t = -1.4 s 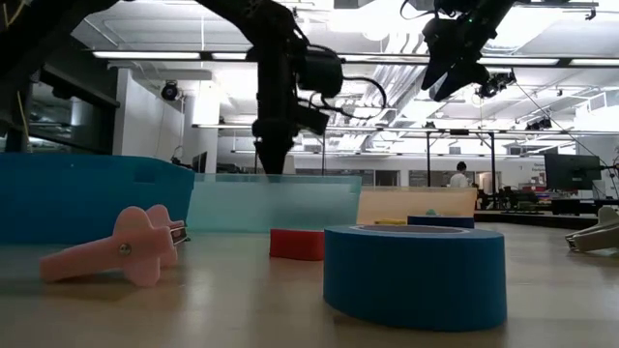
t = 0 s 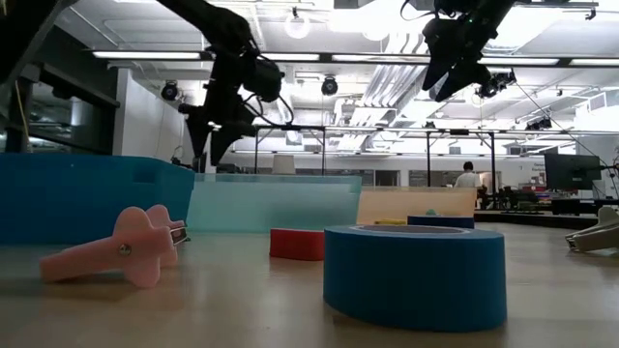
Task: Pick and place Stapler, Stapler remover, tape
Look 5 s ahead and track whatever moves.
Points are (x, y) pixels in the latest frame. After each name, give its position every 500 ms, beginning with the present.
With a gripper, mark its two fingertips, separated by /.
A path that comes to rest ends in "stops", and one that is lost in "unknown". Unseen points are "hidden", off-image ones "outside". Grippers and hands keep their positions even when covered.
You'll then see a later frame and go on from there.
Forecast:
red and black staple remover: hidden hidden hidden hidden hidden hidden hidden (220, 160) (235, 153) (252, 156) hidden
robot's left gripper: (198, 156)/(212, 164) (157, 170)/(180, 176) (140, 197)/(167, 202) (137, 212)/(165, 213) (137, 217)/(159, 219) (143, 219)/(151, 219) (165, 202)/(173, 202) (215, 167)/(220, 164) (240, 154)/(243, 152) (256, 170)/(258, 168) (248, 206)/(249, 206)

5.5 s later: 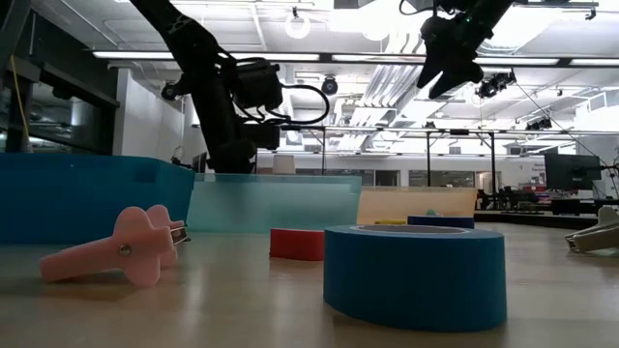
robot's left gripper: (246, 210)/(247, 211) (241, 184)/(245, 185) (198, 179)/(200, 182) (196, 172)/(197, 174) (194, 151)/(194, 150) (148, 172)/(142, 172) (157, 155)/(155, 153) (160, 153)/(161, 149) (147, 156)/(162, 154) (120, 183)/(142, 180) (137, 185)/(156, 179)

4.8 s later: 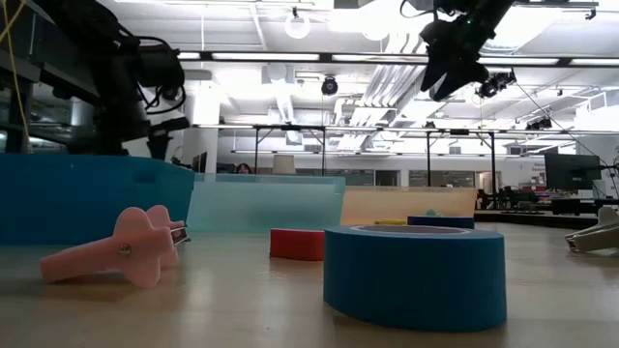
robot's left gripper: (142, 183)/(161, 177) (134, 187)/(152, 181) (140, 201)/(158, 196) (134, 202)/(153, 198) (132, 205)/(151, 202) (135, 207)/(153, 204) (138, 211)/(156, 207) (137, 211)/(155, 207) (141, 213)/(159, 208) (146, 221)/(164, 217) (148, 221)/(156, 219)

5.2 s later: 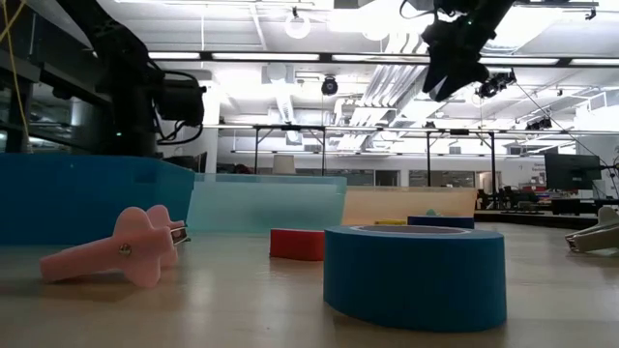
black stapler: hidden hidden (167, 129) (156, 125) (134, 122) hidden hidden hidden hidden hidden hidden
robot's left gripper: (141, 218)/(150, 216) (141, 192)/(151, 190) (173, 148)/(180, 143) (163, 122)/(168, 113) (129, 135)/(130, 127) (113, 181)/(109, 179) (115, 194)/(95, 191) (141, 138)/(125, 133) (162, 81)/(166, 77) (151, 73)/(157, 56) (159, 75)/(164, 57)
robot's right gripper: (423, 93)/(435, 101) (425, 94)/(437, 102) (426, 95)/(438, 103) (429, 96)/(439, 104) (429, 96)/(440, 104) (429, 96)/(440, 104) (429, 96)/(439, 104) (427, 94)/(437, 103) (420, 72)/(422, 88) (430, 112)/(433, 126) (432, 179)/(427, 182)

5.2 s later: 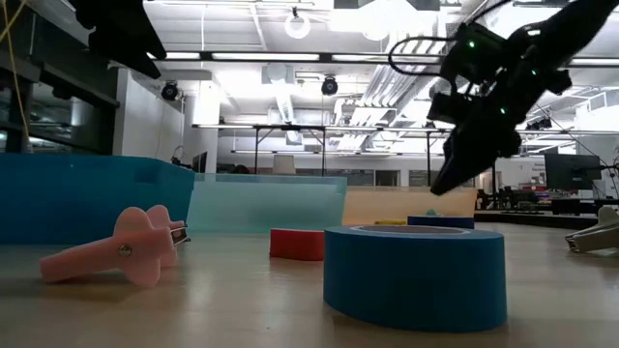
robot's right gripper: (434, 196)/(431, 194) (454, 219)/(449, 213) (450, 233)/(446, 227) (429, 241)/(430, 232) (435, 244)/(439, 235) (433, 231)/(419, 219) (440, 232)/(418, 220) (432, 227)/(411, 217) (430, 226)/(412, 218) (431, 226)/(417, 220) (428, 225)/(424, 223)

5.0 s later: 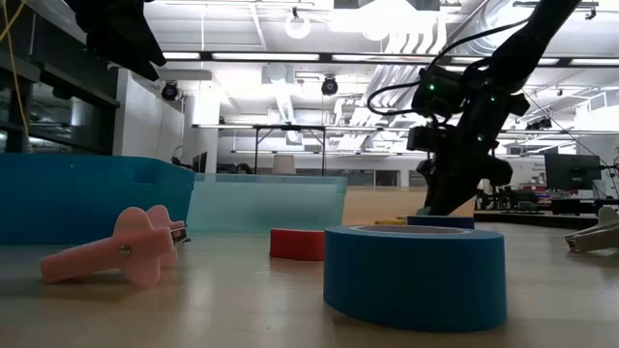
mint green flower-shaped stapler: (418, 217) (398, 201) (366, 158) (321, 79) (295, 26) (283, 8) (275, 6) (269, 2) (268, 4) (270, 12) (213, 58)
robot's left gripper: (158, 77)/(164, 63) (159, 76)/(165, 62) (165, 72)/(173, 57) (204, 58)/(213, 40) (235, 26)/(244, 3) (263, 10)/outside (268, 6)/outside (268, 6)/outside outside (268, 6)/outside (231, 47)/(233, 40)
robot's right gripper: (428, 225)/(424, 223) (406, 205)/(406, 206) (373, 160)/(374, 163) (327, 80)/(328, 85) (298, 19)/(300, 26) (288, 0)/(290, 9) (277, 4)/(278, 13) outside/(275, 6) outside/(275, 5) outside/(277, 17) (304, 38)/(307, 55)

